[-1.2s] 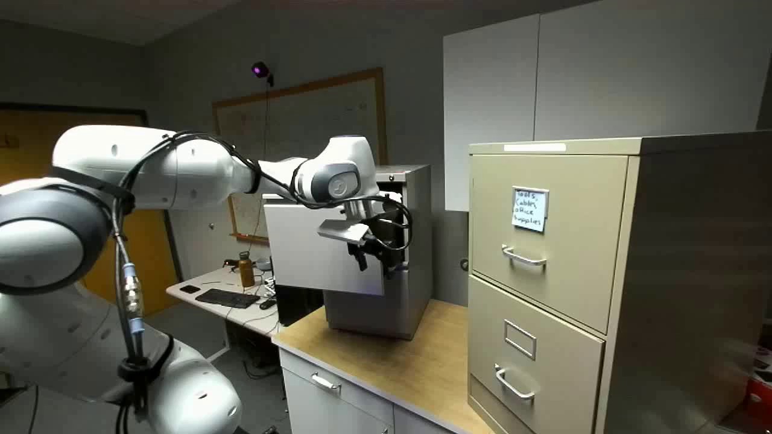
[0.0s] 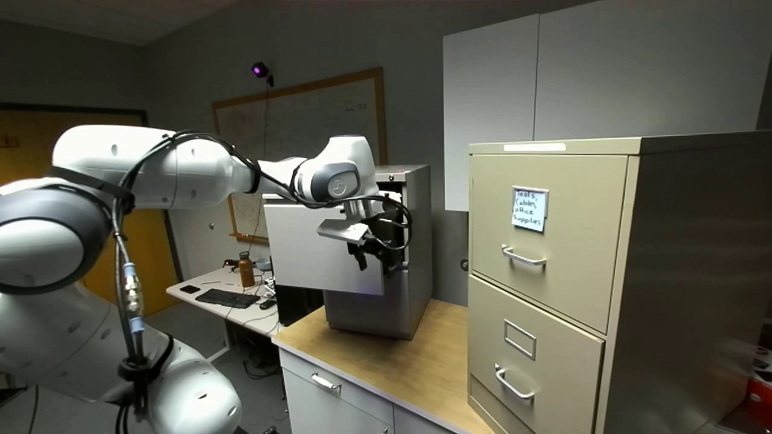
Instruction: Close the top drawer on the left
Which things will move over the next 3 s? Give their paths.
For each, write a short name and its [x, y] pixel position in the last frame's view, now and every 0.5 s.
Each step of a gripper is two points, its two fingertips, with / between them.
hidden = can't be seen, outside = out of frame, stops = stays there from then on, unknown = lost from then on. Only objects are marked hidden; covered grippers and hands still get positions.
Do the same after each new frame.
silver file cabinet drawer: [332, 244] [332, 244] [332, 244] [333, 242] [338, 238] [346, 232] [356, 227]
gripper: [391, 277]/[365, 270] [386, 273]/[365, 267] [369, 256]/[363, 254] [355, 235]/[354, 235] [351, 223]/[350, 223] [348, 207]/[348, 207] [354, 201]/[354, 201]

